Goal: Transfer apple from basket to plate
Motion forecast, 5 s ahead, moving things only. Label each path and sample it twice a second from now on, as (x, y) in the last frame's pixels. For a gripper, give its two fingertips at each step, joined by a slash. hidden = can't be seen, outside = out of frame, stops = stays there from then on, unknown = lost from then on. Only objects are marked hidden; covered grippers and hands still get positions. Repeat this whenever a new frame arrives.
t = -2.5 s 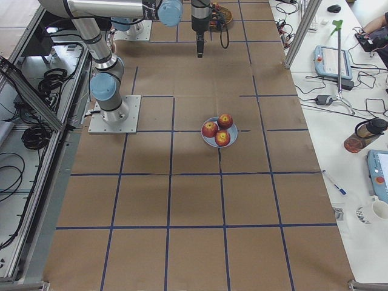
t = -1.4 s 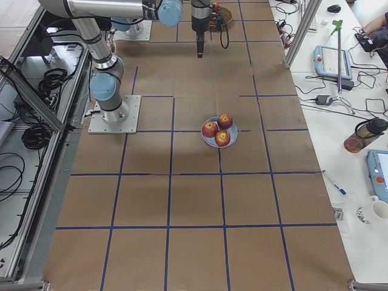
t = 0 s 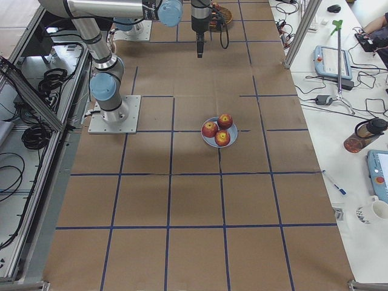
red-yellow apple: hidden hidden hidden hidden hidden hidden (215, 39) (215, 55) (216, 59) (216, 62) (216, 62)
robot's left gripper: outside/(211, 5) (214, 6)/(209, 13) (215, 13)/(211, 19) (217, 18)/(213, 24) (217, 20)/(215, 23) (221, 18)/(220, 22) (218, 38)/(217, 43) (216, 57)/(216, 62) (216, 60)/(215, 65) stops

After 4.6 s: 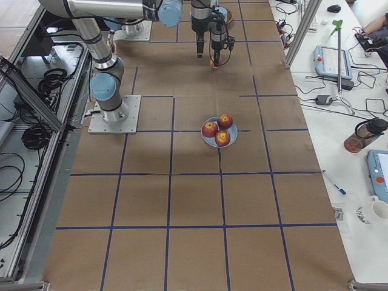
robot's left gripper: (217, 62)/(217, 67) (218, 60)/(217, 67) (220, 50)/(219, 60) (216, 21)/(215, 30) outside/(206, 1) outside stops
robot's right gripper: (200, 46)/(200, 58) (200, 46)/(200, 58) (200, 46)/(200, 58) (200, 46)/(200, 58) (203, 44)/(202, 56) (206, 40)/(206, 51) (211, 35)/(210, 46) (214, 45)/(213, 54) (217, 56)/(216, 64) (218, 60)/(217, 68) (218, 62)/(217, 68)

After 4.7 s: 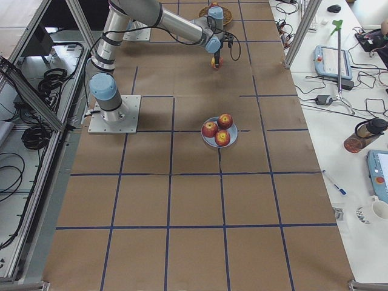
red-yellow apple: (216, 62) (218, 58) (219, 56) (217, 80) (217, 101) (220, 116) (222, 120) stops
robot's right gripper: (218, 61)/(217, 69) (218, 61)/(218, 66) (221, 58)/(221, 63) (220, 77)/(220, 83) (215, 101)/(215, 108) (219, 115)/(220, 122) (221, 119)/(223, 127) (220, 121)/(221, 130) (221, 114)/(223, 128) (213, 84)/(215, 98) (205, 56)/(206, 68)

